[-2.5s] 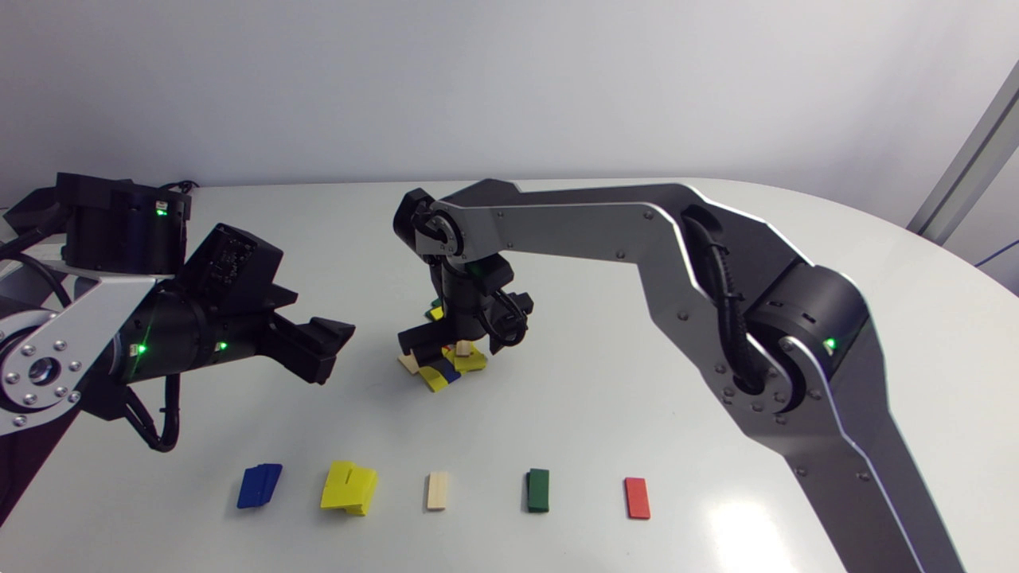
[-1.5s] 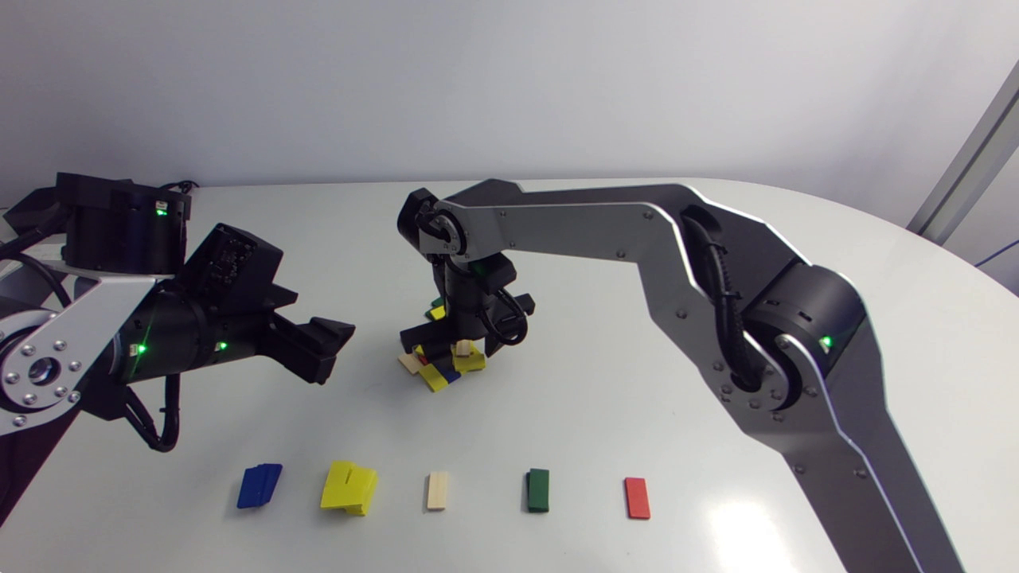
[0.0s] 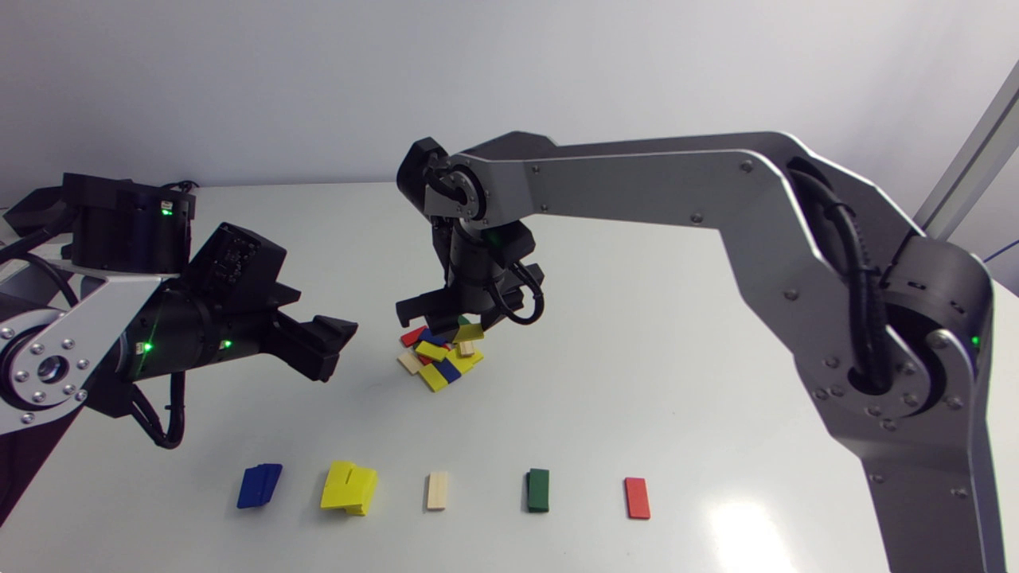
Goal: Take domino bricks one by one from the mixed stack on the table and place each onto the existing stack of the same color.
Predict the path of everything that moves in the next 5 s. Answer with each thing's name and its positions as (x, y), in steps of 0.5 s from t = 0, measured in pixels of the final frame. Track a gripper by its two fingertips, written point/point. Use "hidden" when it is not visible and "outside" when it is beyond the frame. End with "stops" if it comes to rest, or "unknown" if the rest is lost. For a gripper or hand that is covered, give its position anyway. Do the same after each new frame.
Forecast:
yellow domino brick: (468, 333) (445, 363) (422, 394) (396, 415) (375, 419) (372, 427) stops
robot's left gripper: (299, 300)/(359, 337) (279, 300)/(340, 333) (268, 305)/(330, 338) (253, 307)/(317, 337) (233, 311)/(298, 337) (237, 318)/(302, 343) (219, 318)/(286, 337) (290, 340)/(341, 373) (346, 374)/(372, 411) (346, 408)/(364, 445) (356, 425)/(371, 460)
robot's right gripper: (452, 344)/(483, 333) (411, 405)/(441, 386) (397, 422)/(426, 396) (381, 435)/(410, 408) (356, 430)/(386, 407) (354, 441)/(391, 413) (370, 404)/(425, 367) (472, 309)/(534, 283) (514, 324)/(576, 300) (525, 318)/(587, 294) (532, 324)/(594, 299)

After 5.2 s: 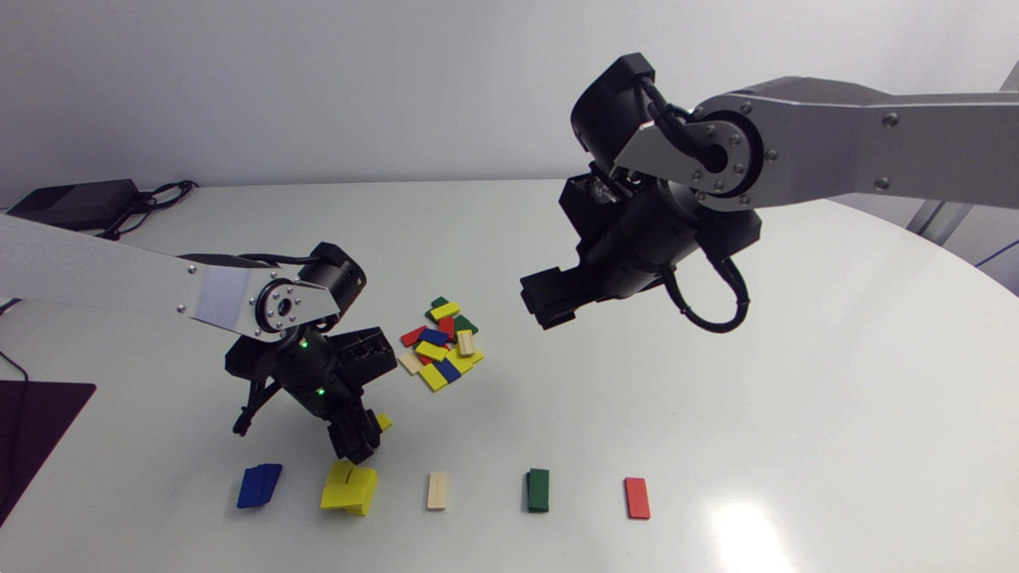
yellow domino brick: (373, 428) (374, 427) (374, 426) (374, 426) (374, 425) (377, 423) (353, 419) (328, 425) (331, 445) (333, 465) (336, 485)
robot's left gripper: (360, 423)/(374, 455) (371, 423)/(379, 442) (372, 421)/(379, 434) (369, 420)/(377, 438) (364, 414)/(376, 440) (375, 425)/(381, 439) (352, 421)/(355, 433) (327, 422)/(329, 438) (321, 492)/(320, 512) (335, 479)/(334, 498) (336, 487)/(334, 506)
robot's right gripper: (536, 326)/(598, 301) (537, 324)/(599, 301) (543, 335)/(604, 311) (545, 335)/(606, 311) (549, 333)/(610, 308) (553, 335)/(614, 311) (555, 343)/(615, 319) stops

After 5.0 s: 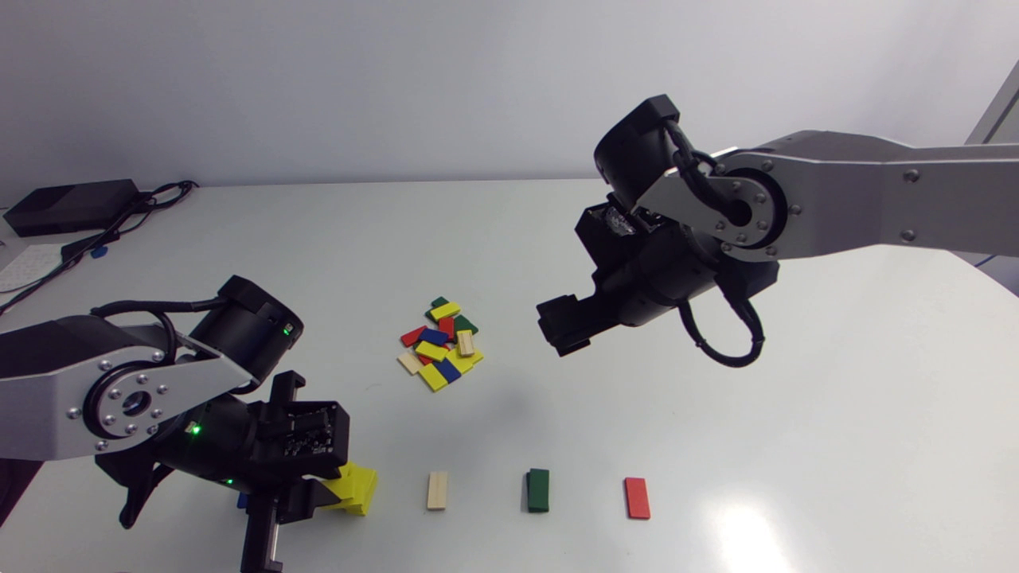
robot's left gripper: (336, 487)/(334, 506) (339, 490)/(337, 509) (341, 484)/(338, 516) (341, 475)/(336, 525) (340, 474)/(335, 527) (344, 475)/(339, 527) (344, 480)/(340, 520) (343, 488)/(339, 519) (343, 491)/(341, 514) (344, 492)/(341, 514) (342, 475)/(336, 525)

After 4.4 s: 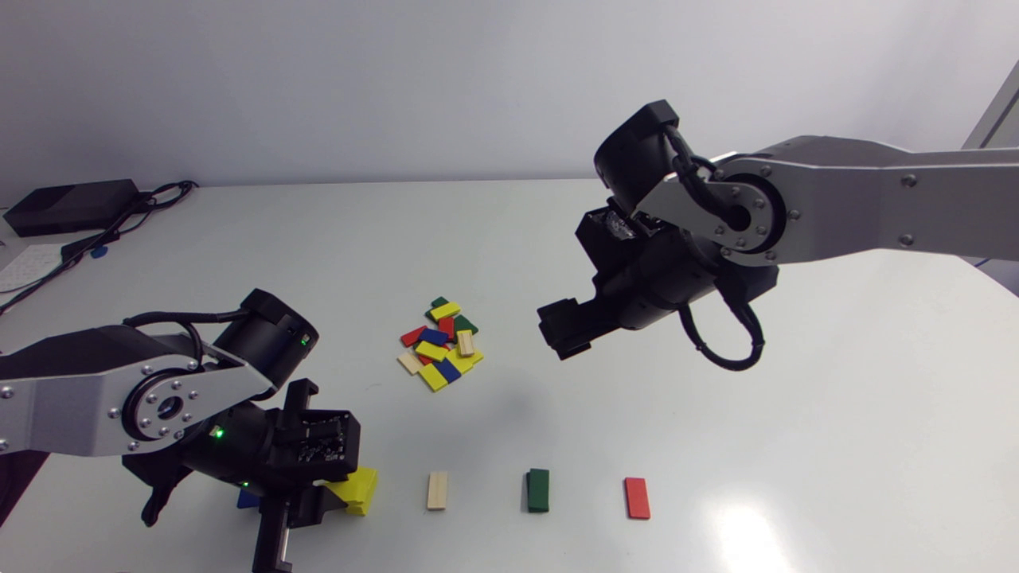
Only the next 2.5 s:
robot's left gripper: (344, 492)/(341, 514) (343, 480)/(338, 525) (334, 416)/(350, 473) (306, 442)/(353, 480) (292, 455)/(343, 490) (282, 449)/(335, 480)
robot's right gripper: (549, 351)/(609, 325) (549, 351)/(608, 325) (549, 351)/(608, 325) (548, 352)/(608, 326) (547, 357)/(606, 331) (527, 357)/(585, 326)

